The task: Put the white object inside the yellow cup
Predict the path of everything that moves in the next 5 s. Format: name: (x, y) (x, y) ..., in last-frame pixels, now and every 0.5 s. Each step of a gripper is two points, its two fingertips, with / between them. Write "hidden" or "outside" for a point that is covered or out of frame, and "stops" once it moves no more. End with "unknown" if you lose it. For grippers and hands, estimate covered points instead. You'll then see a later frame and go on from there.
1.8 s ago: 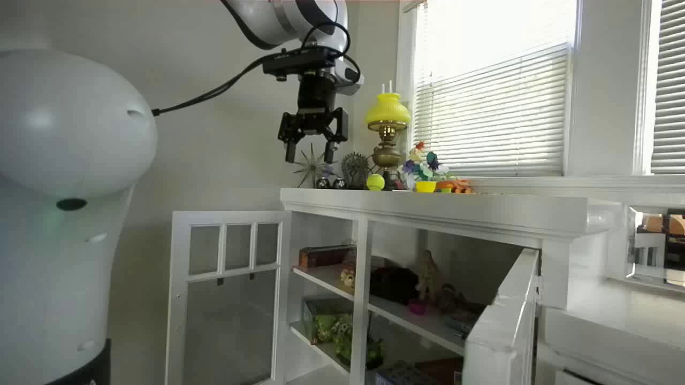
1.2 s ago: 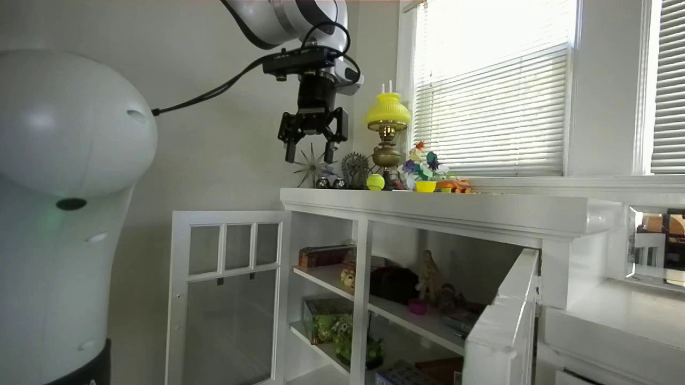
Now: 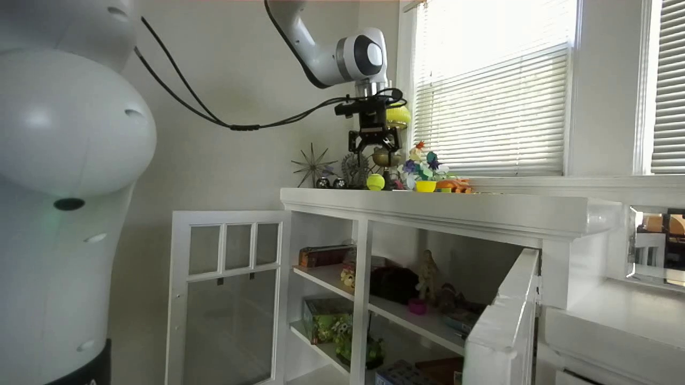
small flat white object: (401, 190) (401, 190) (401, 190) (401, 190) (401, 190) (401, 190) (401, 190) (401, 190) (395, 183) (389, 177) (398, 159)
gripper: (391, 166)/(363, 166) (395, 171)/(367, 171) (407, 171)/(379, 172) (413, 176)/(385, 178) (414, 182)/(387, 182) (415, 184)/(388, 184) (416, 188)/(390, 187) (413, 190)/(397, 189) (411, 190)/(395, 189) (396, 180)/(381, 179) (406, 157)/(390, 156)

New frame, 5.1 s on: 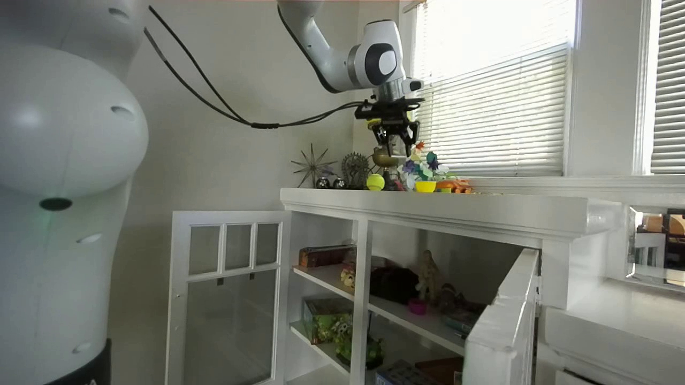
small flat white object: (399, 156) (419, 159) (424, 162) (428, 165) (432, 168) (431, 171) (430, 175) (431, 176) hidden hidden hidden
gripper: (408, 156)/(393, 155) (429, 158)/(412, 157) (437, 167)/(420, 166) (440, 166)/(422, 166) (442, 168)/(424, 169) (440, 173)/(423, 174) (439, 174)/(421, 175) (441, 175)/(423, 176) (443, 172)/(417, 175) (437, 164)/(409, 167) (394, 136)/(366, 142)

